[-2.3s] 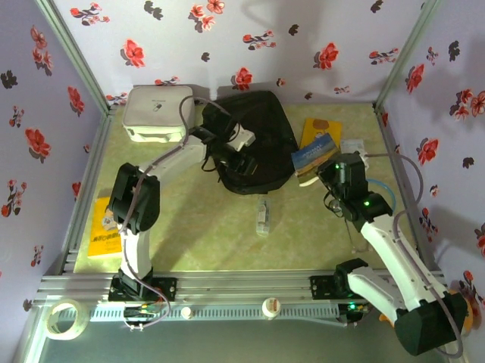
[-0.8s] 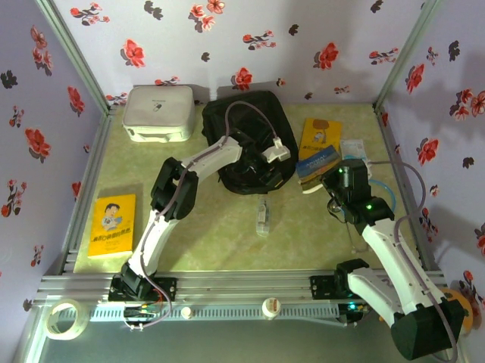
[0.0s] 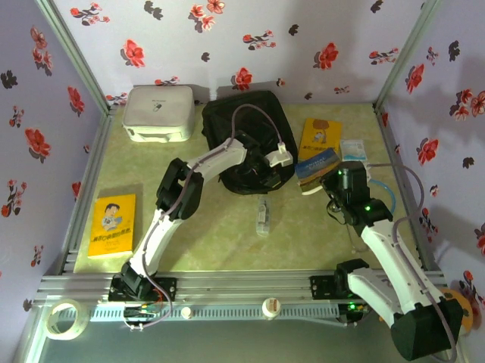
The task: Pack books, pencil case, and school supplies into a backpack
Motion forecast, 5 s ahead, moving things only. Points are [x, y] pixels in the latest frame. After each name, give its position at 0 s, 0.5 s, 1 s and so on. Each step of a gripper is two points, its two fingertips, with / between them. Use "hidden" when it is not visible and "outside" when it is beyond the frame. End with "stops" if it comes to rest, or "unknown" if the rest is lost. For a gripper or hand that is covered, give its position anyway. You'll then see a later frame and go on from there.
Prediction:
blue book: [320, 171] [309, 171] [299, 171] [288, 167] [275, 156] [265, 147] hidden hidden hidden hidden hidden
yellow book with cartoon man: [112, 225] [112, 225] [112, 225] [112, 225] [112, 225] [112, 225] [112, 225] [112, 225] [112, 225] [112, 225] [136, 217]
left gripper: [276, 184]/[271, 185] [275, 168]/[271, 169] [275, 152]/[271, 153] [273, 139]/[270, 141] [271, 131]/[268, 133] [267, 126]/[265, 129] [258, 132]/[255, 138] [249, 139]/[244, 146] [207, 163]/[202, 171] [144, 198]/[138, 207] [167, 191]/[159, 202]
right gripper: [321, 179]/[324, 184] [315, 179]/[317, 183] [308, 178]/[311, 183] [299, 173]/[301, 177] [285, 160]/[288, 165] [276, 151]/[278, 157] [282, 154]/[285, 161] [288, 156]/[292, 165] [282, 160]/[287, 169] [269, 164]/[274, 173] [260, 165]/[266, 174]

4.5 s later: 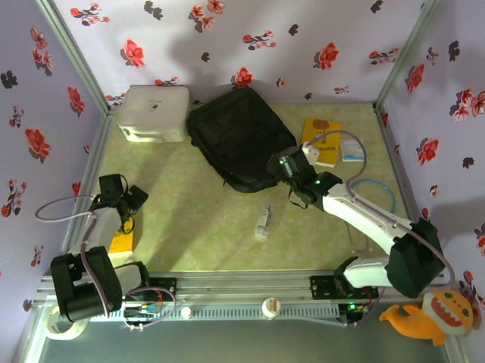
yellow book with cartoon man: [112, 225] [136, 217] [160, 209] [180, 202] [180, 202] [180, 202] [181, 201] [182, 201] [184, 196] [186, 191] [189, 170]
left gripper: [144, 198]/[138, 207] [167, 191]/[159, 202] [190, 185]/[181, 197] [203, 180]/[192, 194] [179, 183]/[165, 198] [177, 189]/[160, 206] [180, 191]/[161, 209] [181, 191]/[163, 209] [183, 189]/[171, 201] [184, 188]/[179, 194] [185, 171]/[180, 176]
right gripper: [269, 164]/[274, 173] [260, 165]/[266, 174] [251, 166]/[257, 175] [236, 169]/[243, 178] [199, 181]/[205, 189] [191, 190]/[199, 194] [193, 193]/[200, 195] [194, 193]/[201, 195] [197, 191]/[203, 195] [199, 189]/[205, 194] [211, 175]/[220, 184]

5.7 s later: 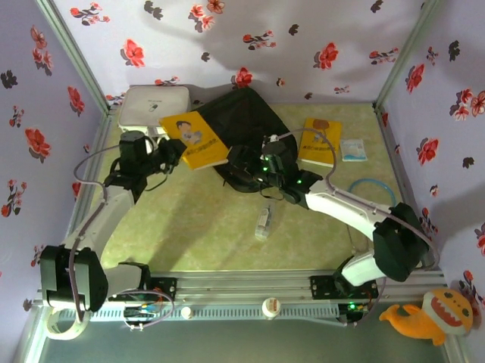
yellow book with cartoon man: [195, 140] [211, 128] [212, 126] [233, 129] [274, 133] [322, 153] [323, 158] [323, 162] [322, 163] stops
left gripper: [186, 147]/[182, 151] [202, 135]/[199, 139] [202, 133]/[199, 138] [200, 138]/[197, 147] [230, 142]/[224, 154] [271, 175]/[262, 179] [273, 177]/[263, 180] [277, 179]/[267, 181] [273, 179]/[268, 180] [270, 170]/[267, 172] [269, 166]/[266, 168]
right gripper: [228, 155]/[239, 170] [230, 141]/[233, 160] [228, 140]/[228, 154] [246, 143]/[247, 151] [281, 147]/[284, 152] [319, 166]/[321, 171] [319, 170]/[321, 176] [319, 173]/[320, 178] stops

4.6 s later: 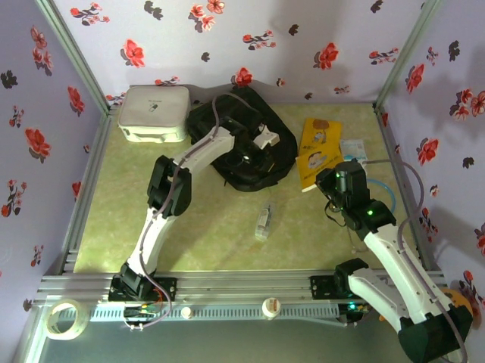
black backpack: [242, 138] [243, 138] [246, 140] [248, 143] [248, 143] [248, 144] [248, 144] [248, 147] [244, 151] stops
yellow book with cartoon man: [321, 165] [319, 165] [305, 160] [293, 160] [273, 154] [255, 148] [252, 151] [252, 153] hidden hidden hidden
yellow book with brown drawing: [320, 142] [320, 142] [320, 142] [320, 142] [320, 142] [320, 142] [320, 142] [320, 142] [319, 144] [318, 151] [311, 182]
left gripper: [270, 168]/[267, 169] [269, 166]/[266, 167] [266, 149]/[263, 151] [266, 144]/[263, 146] [262, 141]/[259, 143] [258, 138]/[255, 141] [251, 140]/[248, 143] [237, 145]/[233, 149] [234, 154]/[226, 160] [224, 151]/[217, 157] [228, 154]/[222, 160]
right gripper: [317, 175]/[318, 181] [315, 175]/[317, 181] [307, 170]/[309, 175] [298, 168]/[300, 173] [279, 159]/[281, 164] [261, 150]/[264, 157] [273, 152]/[280, 168] [303, 148]/[311, 160] [295, 139]/[305, 148] [296, 147]/[305, 157] [292, 179]/[301, 190]

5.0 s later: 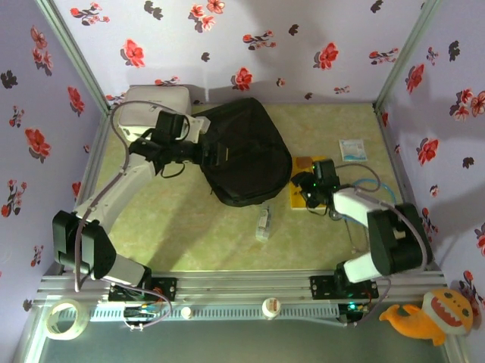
yellow book with brown drawing: [311, 182] [311, 191] [311, 191] [307, 194] [307, 194] [307, 194] [307, 194] [314, 188] [311, 161] [297, 153] [280, 151]
left gripper: [228, 154]/[222, 160] [271, 172]/[264, 178] [297, 191]/[289, 195] [302, 202]/[289, 203] [299, 205]/[289, 203] [297, 206]/[289, 203] [297, 206]/[289, 203] [299, 193]/[291, 195] [270, 152]/[264, 160] [260, 142]/[255, 153] [258, 140]/[252, 154]
right gripper: [292, 179]/[301, 190] [312, 170]/[322, 182] [317, 191]/[325, 197] [315, 200]/[325, 207] [313, 200]/[323, 208] [313, 199]/[321, 206] [316, 199]/[320, 203] [318, 189]/[322, 193] [317, 163]/[320, 168] [306, 155]/[308, 159] [292, 151]/[294, 156]

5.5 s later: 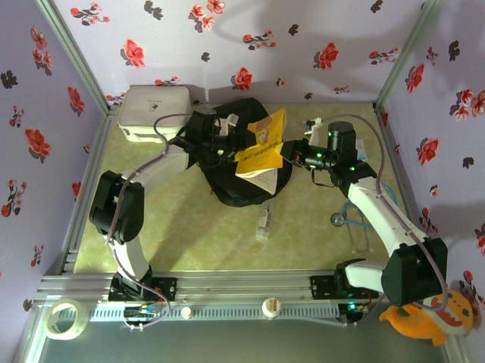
yellow book with brown drawing: [263, 149] [264, 145] [253, 141] [236, 123] [232, 116] [232, 115] [233, 119] [274, 130] [306, 142] [315, 149] [323, 157]
left gripper: [255, 138]/[249, 156] [250, 139]/[247, 149] [239, 137]/[236, 143] [224, 127]/[221, 131] [220, 122]/[217, 126] [219, 121]/[216, 126] [221, 120]/[215, 136] [240, 142]/[233, 153] [261, 171]/[253, 175] [266, 183]/[258, 183] [271, 195]/[264, 191]
right gripper: [278, 148]/[280, 153] [285, 153]/[286, 160] [279, 153]/[290, 167] [259, 145]/[268, 164] [248, 137]/[255, 156] [246, 131]/[251, 147] [247, 131]/[250, 139] [284, 143]/[286, 148] [311, 155]/[313, 160] [318, 161]/[319, 167] [324, 168]/[325, 173]

